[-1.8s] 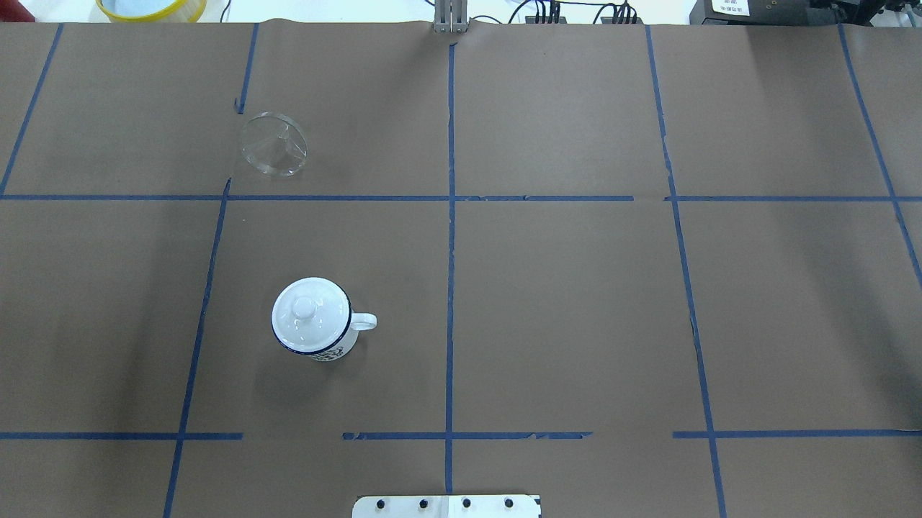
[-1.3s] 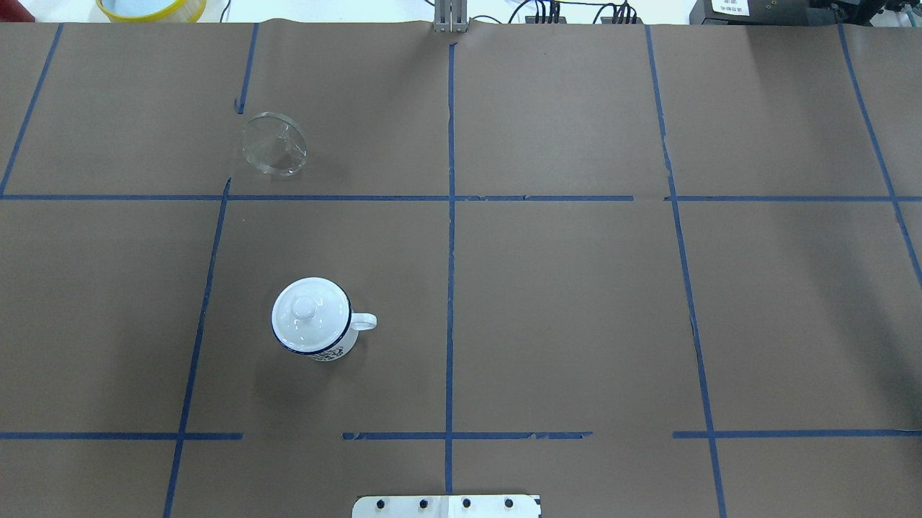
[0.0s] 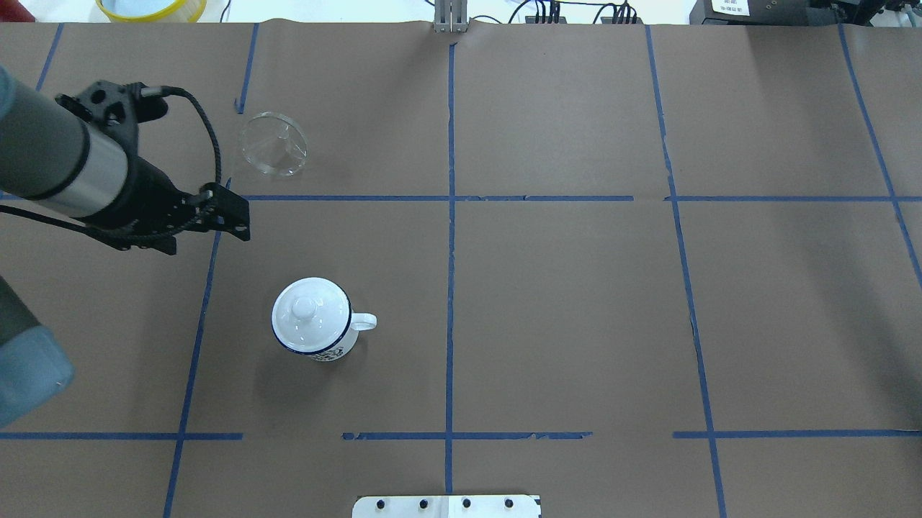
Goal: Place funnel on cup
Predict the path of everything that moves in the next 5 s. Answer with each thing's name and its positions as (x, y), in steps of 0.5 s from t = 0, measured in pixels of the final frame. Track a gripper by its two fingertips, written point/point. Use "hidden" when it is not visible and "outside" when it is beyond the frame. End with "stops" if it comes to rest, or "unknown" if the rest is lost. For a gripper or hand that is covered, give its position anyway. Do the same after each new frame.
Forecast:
white round lid with knob: (310, 314) (310, 314) (310, 314) (310, 314) (310, 314) (310, 314) (310, 314) (310, 314) (309, 314) (302, 308) (269, 274)
robot's left gripper: (179, 247)/(247, 236) (257, 291)/(324, 283) (275, 303)/(339, 295) (279, 321)/(340, 313) (289, 323)/(332, 317) (286, 319)/(328, 314) (286, 318)/(328, 312) (286, 315)/(326, 310) (284, 308)/(321, 304) (290, 307)/(314, 304) (252, 264)/(277, 260)

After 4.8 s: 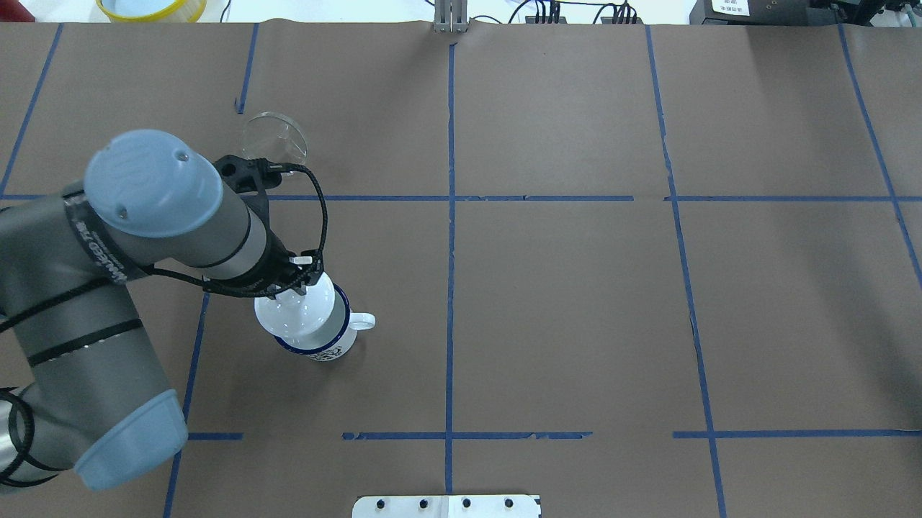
white round lid with knob: (294, 301) (228, 235) (207, 233) (227, 262) (238, 284) (243, 289) stops
robot's left gripper: (275, 290)/(300, 287) (200, 219)/(228, 216) (182, 221)/(208, 219) (214, 259)/(236, 255) (220, 281)/(241, 277) (211, 282)/(253, 274) (193, 248)/(249, 233) (222, 189)/(270, 155) (256, 150)/(285, 105) (266, 146)/(289, 100) (275, 142)/(292, 106)

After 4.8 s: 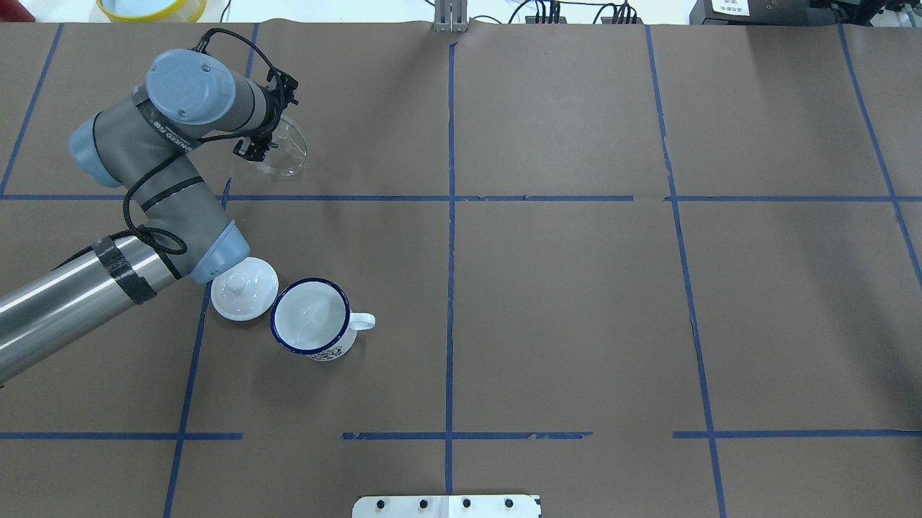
clear glass funnel: (274, 145) (272, 144) (256, 139) (232, 133) (197, 178) (247, 277) (276, 313) (294, 313) (304, 312) stops
robot's left gripper: (272, 144)/(292, 104) (283, 128)/(288, 118) (284, 97)/(286, 92) (264, 99)/(267, 94) (242, 155)/(247, 152) (291, 266)/(298, 264) (322, 314)/(328, 313) (327, 308)/(333, 307) (316, 308)/(348, 302) (299, 303)/(367, 292) (242, 203)/(315, 198)

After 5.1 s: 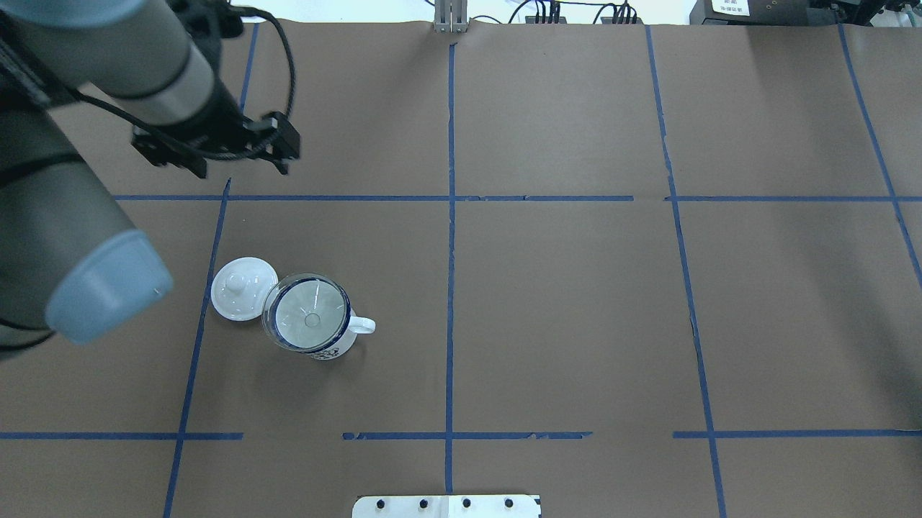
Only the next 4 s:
robot's left gripper: (213, 176)/(287, 173) (29, 100)/(104, 108) outside outside outside outside outside stops

